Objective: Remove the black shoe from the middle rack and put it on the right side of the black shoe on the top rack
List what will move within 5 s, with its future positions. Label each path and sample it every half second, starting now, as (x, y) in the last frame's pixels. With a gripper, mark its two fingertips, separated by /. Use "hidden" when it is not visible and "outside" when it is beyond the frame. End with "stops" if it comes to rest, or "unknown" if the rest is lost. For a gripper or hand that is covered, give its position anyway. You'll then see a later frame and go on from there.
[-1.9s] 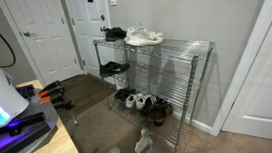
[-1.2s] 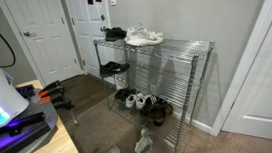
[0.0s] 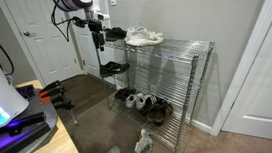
black sneaker with white swoosh: (113, 69) (113, 69) (113, 69) (113, 69) (113, 69) (113, 69) (113, 69) (113, 69) (112, 69) (109, 70) (107, 70)
gripper: (102, 51)/(98, 49) (102, 57)/(98, 55) (102, 57)/(98, 55) (96, 65)/(92, 62) (91, 71)/(89, 67) (101, 69)/(100, 64) (107, 69)/(107, 64) (106, 73)/(107, 68) (101, 75)/(101, 72) (100, 76)/(100, 75) (100, 76)/(100, 76)

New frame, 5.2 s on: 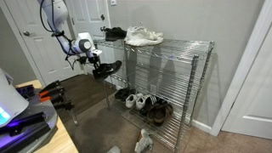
black sneaker with white swoosh: (107, 70) (99, 69) (92, 68) (83, 64) (72, 52) (79, 40) (92, 35) (105, 29) (111, 29) (113, 32) (115, 35)
gripper: (100, 76)/(100, 75) (96, 70)/(96, 70) (91, 68)/(91, 68) (75, 61)/(75, 61) (61, 47)/(61, 47) (68, 37)/(68, 37) (79, 27)/(79, 28) (94, 24)/(94, 25) (110, 27)/(110, 27) (116, 27)/(115, 27) (118, 33)/(118, 33)

